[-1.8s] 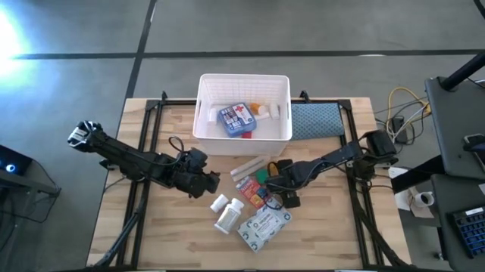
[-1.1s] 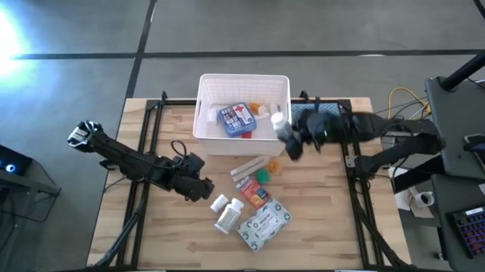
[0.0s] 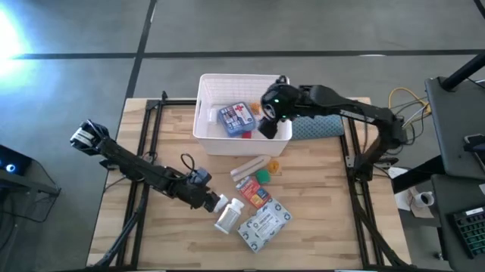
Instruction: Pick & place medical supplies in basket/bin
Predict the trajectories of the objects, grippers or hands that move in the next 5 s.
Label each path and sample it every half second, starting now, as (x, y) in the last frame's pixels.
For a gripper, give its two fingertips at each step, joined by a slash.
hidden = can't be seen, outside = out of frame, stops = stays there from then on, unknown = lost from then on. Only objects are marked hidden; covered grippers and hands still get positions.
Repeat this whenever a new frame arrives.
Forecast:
white gauze roll: (219, 203) (220, 202) (216, 188) (212, 174) (220, 113) hidden (219, 104) (218, 104) (213, 109) (208, 116) (208, 116)
robot's left gripper: (211, 190)/(220, 199) (216, 196)/(226, 205) (212, 196)/(218, 201) (208, 185)/(213, 190) (222, 109)/(228, 116) (226, 94)/(237, 104) (214, 111)/(226, 122) (203, 140)/(214, 150) (207, 148)/(218, 158) stops
robot's right gripper: (260, 122)/(268, 110) (280, 115)/(290, 103) (285, 120)/(295, 109) (280, 119)/(288, 108) (279, 129)/(286, 118) (291, 150)/(300, 139) (294, 177)/(301, 165) (279, 178)/(285, 168) (270, 176)/(276, 166) (267, 171)/(273, 162) (269, 168)/(274, 164)

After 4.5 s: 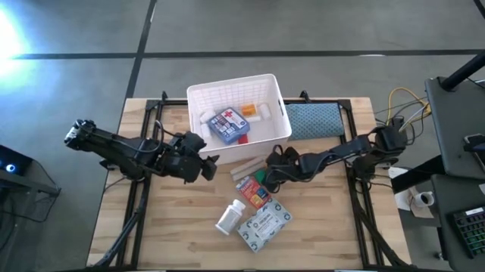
orange pill bottle: hidden hidden (271, 107) (266, 112) (258, 122) stops
robot's left gripper: (207, 145)/(219, 155) (207, 145)/(219, 155) (208, 144)/(219, 155) (221, 149)/(230, 161) (219, 166)/(228, 177) (218, 159)/(226, 171) (217, 174)/(225, 186) (220, 177)/(227, 190) (234, 173)/(239, 187) (233, 166)/(238, 179) (236, 163)/(240, 172)
robot's right gripper: (267, 171)/(273, 162) (269, 168)/(274, 164) (272, 137)/(276, 132) (258, 111)/(267, 101) (273, 118)/(283, 102) (278, 127)/(289, 112) (279, 122)/(292, 108) (279, 128)/(291, 114) (280, 129)/(292, 114) (283, 132)/(294, 117) (283, 132)/(295, 117)

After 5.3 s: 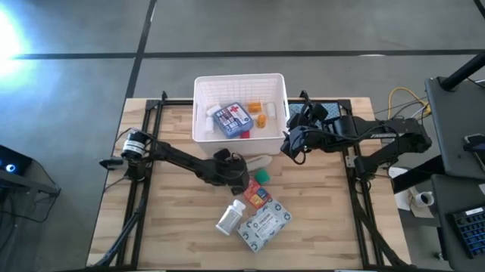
long white packet: (252, 165) (253, 169) (261, 128) (241, 112) (233, 103) stops
small green container: (261, 176) (262, 181) (262, 181) (262, 181) (262, 181) (262, 181) hidden hidden (249, 126) hidden (217, 134)
robot's left gripper: (237, 166)/(239, 171) (236, 177)/(236, 178) (244, 140)/(245, 141) (228, 95)/(232, 99) (227, 105)/(235, 116) (209, 122)/(218, 133) (191, 131)/(199, 141) (185, 129)/(193, 139) (188, 129)/(196, 139) (191, 133)/(198, 143) (195, 156)/(200, 166)
robot's right gripper: (284, 132)/(295, 117) (293, 125)/(304, 112) (318, 114)/(330, 104) (302, 138)/(310, 127) (281, 162)/(288, 151) (267, 184)/(274, 175) (254, 185)/(264, 176) (255, 175)/(262, 170) (246, 130)/(250, 128) (238, 111)/(246, 108) (239, 112)/(249, 108)

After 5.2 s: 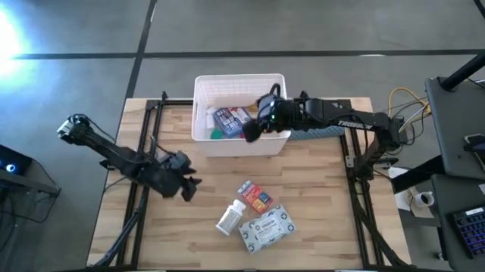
large white medicine bottle: (230, 218) (230, 218) (231, 218) (229, 186) (226, 155) (224, 124) (235, 116) (227, 114) (218, 113) stops
robot's left gripper: (197, 172)/(202, 179) (209, 199)/(217, 207) (221, 213)/(232, 223) (220, 211)/(230, 221) (221, 197)/(229, 205) (217, 129)/(226, 137) (216, 100)/(230, 109) (219, 146)/(230, 159) (208, 190)/(220, 198) (216, 205)/(225, 210) (221, 207)/(231, 212)
robot's right gripper: (244, 126)/(255, 121) (264, 156)/(274, 144) (274, 165)/(284, 152) (279, 166)/(290, 152) (278, 155)/(292, 143) (290, 138)/(305, 127) (287, 149)/(300, 138) (280, 169)/(293, 159) (258, 191)/(264, 180) (260, 197)/(267, 188) (257, 194)/(264, 188)

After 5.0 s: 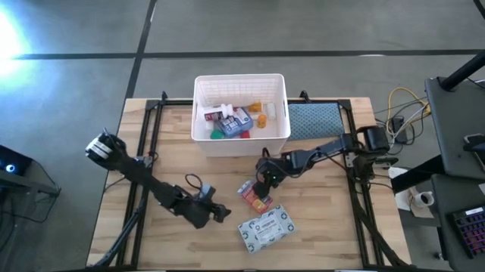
red bandage box: (255, 197) (252, 199) (249, 201) (247, 202) (246, 203) (244, 192) (239, 150) (229, 111) hidden hidden hidden
robot's left gripper: (221, 207)/(231, 212) (239, 202)/(249, 207) (244, 199)/(253, 204) (245, 199)/(254, 206) (248, 200)/(253, 205) (246, 196)/(246, 196) (243, 152)/(243, 153) (223, 97)/(231, 101) (238, 147)/(244, 159) (251, 189)/(257, 198) (254, 203)/(260, 213)
robot's right gripper: (257, 194)/(264, 188) (255, 202)/(261, 196) (254, 209)/(258, 203) (250, 209)/(253, 203) (255, 209)/(257, 203) (272, 181)/(274, 173) (279, 168)/(281, 161) (279, 189)/(282, 182) (290, 214)/(293, 206) (295, 242)/(298, 234) (285, 246)/(290, 241)

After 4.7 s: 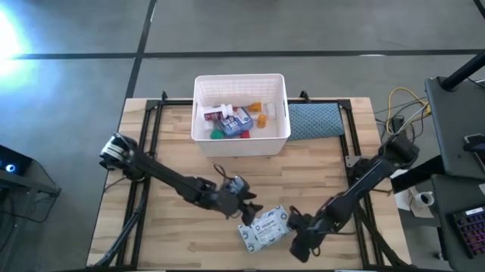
patterned white wipes pack: (267, 229) (265, 227) (264, 226) (264, 226) (262, 223) (262, 221) (261, 213) (263, 188) (274, 117) (272, 109) (263, 116)
robot's left gripper: (256, 196)/(263, 205) (252, 205)/(257, 216) (247, 208)/(252, 218) (245, 211)/(250, 221) (251, 216)/(255, 226) (248, 219)/(252, 229) (248, 219)/(252, 229) (248, 193)/(253, 204) (226, 155)/(230, 166) (212, 146)/(214, 158) (206, 136)/(208, 148)
robot's right gripper: (291, 252)/(294, 244) (283, 248)/(290, 243) (272, 230)/(283, 223) (274, 231)/(285, 227) (266, 231)/(277, 228) (258, 219)/(269, 215) (255, 219)/(263, 214) (260, 195)/(265, 190) (270, 114)/(277, 111) (271, 99)/(277, 98) (267, 92)/(274, 90)

